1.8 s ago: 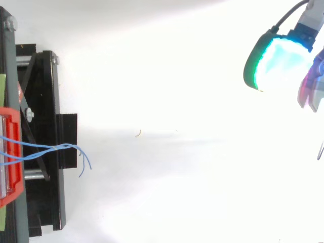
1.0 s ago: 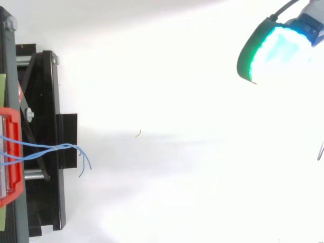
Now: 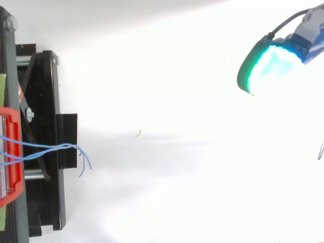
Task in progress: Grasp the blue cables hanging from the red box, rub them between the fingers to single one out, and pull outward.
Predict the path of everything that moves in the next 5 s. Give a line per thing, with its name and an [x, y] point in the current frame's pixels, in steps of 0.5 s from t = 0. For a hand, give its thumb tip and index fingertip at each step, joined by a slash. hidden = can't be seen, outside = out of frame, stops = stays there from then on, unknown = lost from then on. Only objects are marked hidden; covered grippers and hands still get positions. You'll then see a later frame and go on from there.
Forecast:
five-fingered robot hand: [323, 144]/[260, 96] [310, 135]/[226, 91] [285, 120]/[190, 80] [224, 83]/[154, 43] [188, 90]/[140, 54] [134, 103]/[100, 71] [116, 108]/[89, 78] [102, 120]/[78, 91] [89, 134]/[67, 106] [79, 145]/[60, 118] [75, 151]/[58, 125]

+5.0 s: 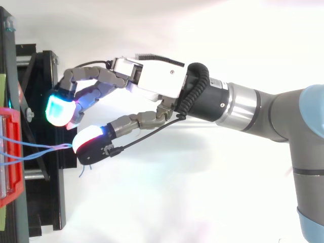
blue cable bundle: [47, 151] [47, 151] [47, 151] [47, 151] [47, 151] [47, 150] [47, 149] [49, 147] [51, 145] [55, 139] [60, 130]
five-fingered robot hand: [75, 151]/[58, 125] [69, 170]/[51, 142] [69, 181]/[51, 157] [68, 179]/[53, 159] [61, 174]/[49, 157] [53, 170]/[45, 156] [57, 166]/[51, 156] [58, 163]/[53, 153] [60, 160]/[54, 150] [62, 152]/[56, 143] [65, 140]/[60, 132]

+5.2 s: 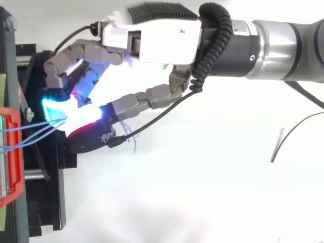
blue cable bundle: [63, 126] [65, 123] [65, 127] [66, 131] [66, 134] [66, 133] [67, 134] [67, 135] stops
five-fingered robot hand: [67, 135]/[62, 129] [76, 131]/[71, 124] [80, 138]/[76, 130] [85, 145]/[82, 136] [93, 155]/[82, 141] [84, 151]/[82, 140] [89, 154]/[84, 142] [98, 159]/[87, 143] [93, 163]/[86, 145] [83, 155]/[84, 145] [84, 155]/[86, 145]

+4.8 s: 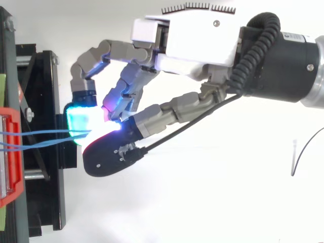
blue cable bundle: [68, 137] [69, 137] [70, 137] [70, 137] [70, 138] [70, 139] [70, 139] [71, 139] [72, 140] [72, 143] [72, 145]
five-fingered robot hand: [84, 155]/[85, 145] [84, 154]/[87, 145] [84, 153]/[88, 146] [85, 154]/[89, 146] [88, 158]/[89, 147] [92, 161]/[89, 147] [91, 162]/[91, 147] [79, 139]/[92, 145] [83, 142]/[93, 147] [86, 148]/[93, 150] [90, 156]/[92, 152]

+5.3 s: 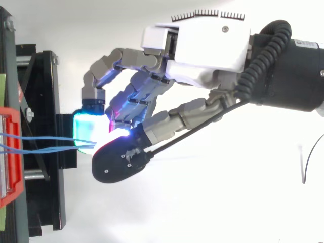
five-fingered robot hand: [93, 160]/[90, 152] [97, 167]/[91, 152] [102, 165]/[94, 152] [108, 168]/[94, 152] [103, 173]/[94, 154] [100, 171]/[96, 154] [96, 168]/[97, 155] [95, 167]/[97, 155] [96, 168]/[97, 155] [95, 170]/[97, 157] [94, 172]/[96, 157]

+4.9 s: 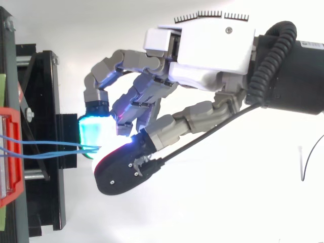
blue cable bundle: [73, 150] [73, 150] [73, 149] [73, 150] [73, 152] [73, 153] [73, 153] [73, 153] [73, 153] [73, 154] [73, 156]
five-fingered robot hand: [94, 172]/[96, 157] [94, 173]/[96, 157] [95, 173]/[97, 158] [97, 177]/[96, 160] [98, 183]/[95, 161] [94, 177]/[95, 162] [93, 176]/[94, 162] [94, 177]/[94, 162] [96, 180]/[95, 163] [100, 184]/[95, 164] [107, 189]/[96, 165]

